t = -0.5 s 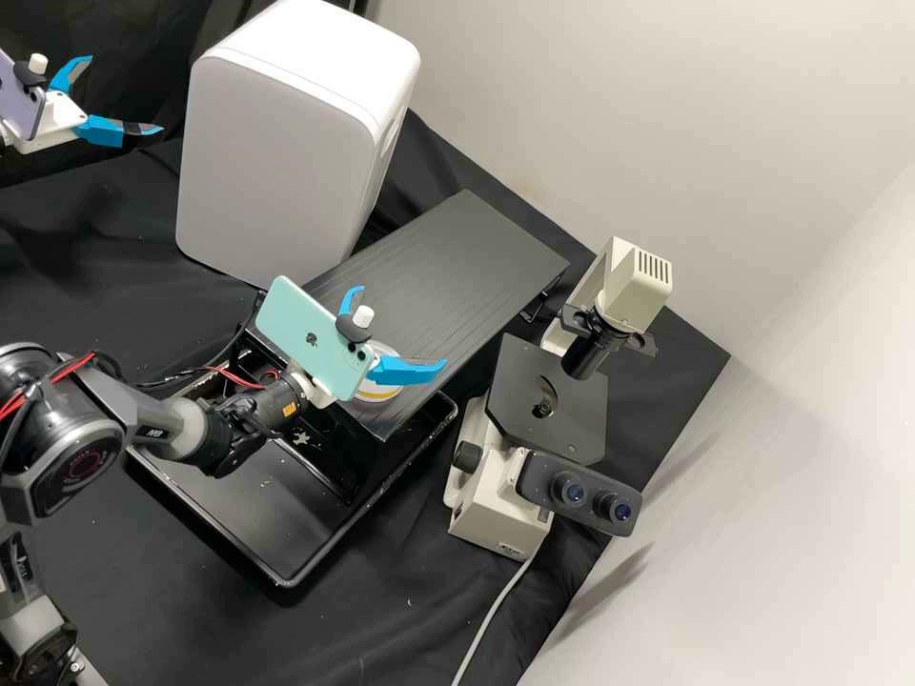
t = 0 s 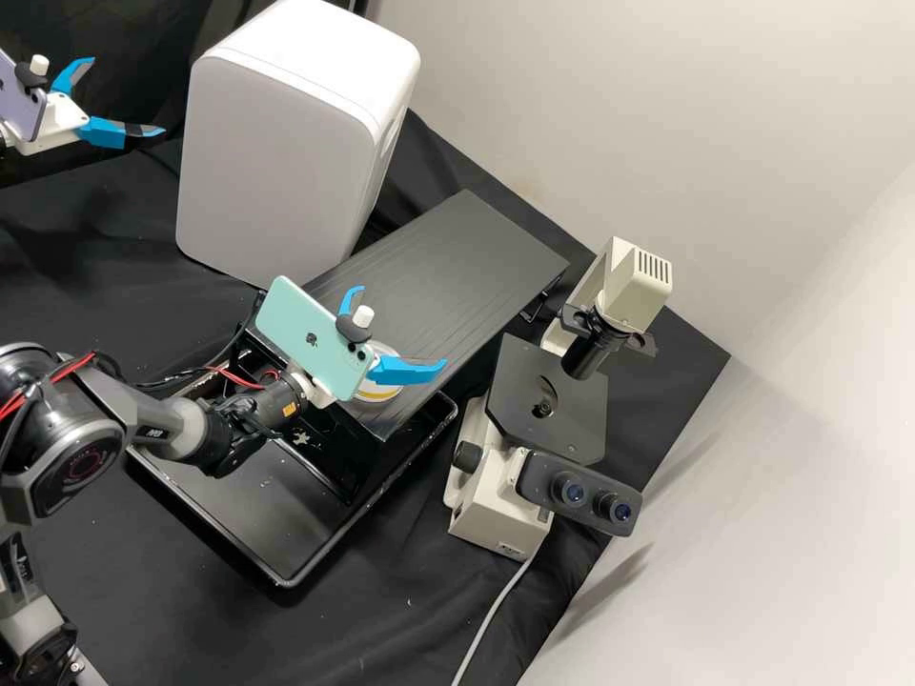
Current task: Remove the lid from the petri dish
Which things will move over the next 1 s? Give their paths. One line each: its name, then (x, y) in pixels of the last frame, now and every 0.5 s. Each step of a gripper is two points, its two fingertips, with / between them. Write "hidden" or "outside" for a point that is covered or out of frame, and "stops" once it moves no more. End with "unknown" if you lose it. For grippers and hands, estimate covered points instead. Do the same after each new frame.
robot's left gripper: (156, 138)/(89, 71) (171, 206)/(124, 133) (161, 263)/(140, 180)

